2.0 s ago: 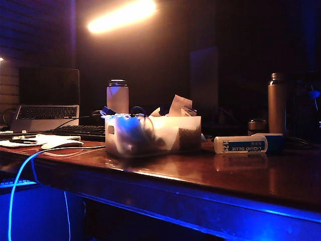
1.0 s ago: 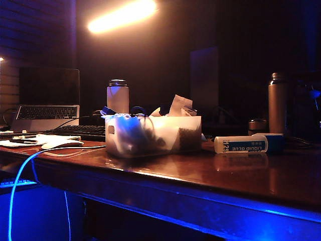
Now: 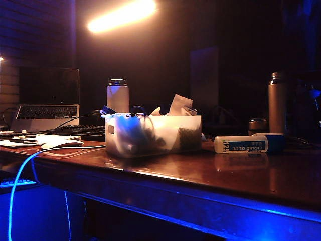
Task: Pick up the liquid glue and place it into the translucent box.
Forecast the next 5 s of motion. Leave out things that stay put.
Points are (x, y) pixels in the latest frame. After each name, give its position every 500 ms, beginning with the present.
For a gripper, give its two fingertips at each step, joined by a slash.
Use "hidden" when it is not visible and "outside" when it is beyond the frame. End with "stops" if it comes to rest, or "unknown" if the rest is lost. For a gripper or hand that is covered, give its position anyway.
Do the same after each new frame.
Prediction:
liquid glue bottle with blue cap: (249, 144) (249, 144) (249, 144) (249, 144) (240, 143) (238, 143) (233, 142) stops
robot's right gripper: (284, 27)/(285, 26) (267, 107)/(267, 97) (263, 127)/(261, 111) (264, 153)/(260, 137) (254, 153)/(252, 135) (253, 152)/(251, 134) (230, 93)/(248, 85) (229, 77)/(241, 94) (231, 113)/(245, 129) (239, 121)/(254, 135) (237, 129)/(252, 144)

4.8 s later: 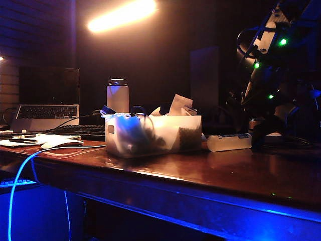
liquid glue bottle with blue cap: (235, 142) (233, 142) (229, 141) (228, 125) (229, 95) (196, 82) (167, 93) (158, 103) (156, 111) (153, 119) (153, 119)
robot's right gripper: (239, 130)/(254, 145) (235, 134)/(249, 149) (235, 139)/(242, 147) (223, 132)/(227, 138) (230, 93)/(235, 98) (200, 74)/(205, 79) (171, 79)/(175, 84) (161, 94)/(166, 103) (153, 79)/(165, 99) (187, 15)/(191, 20) outside

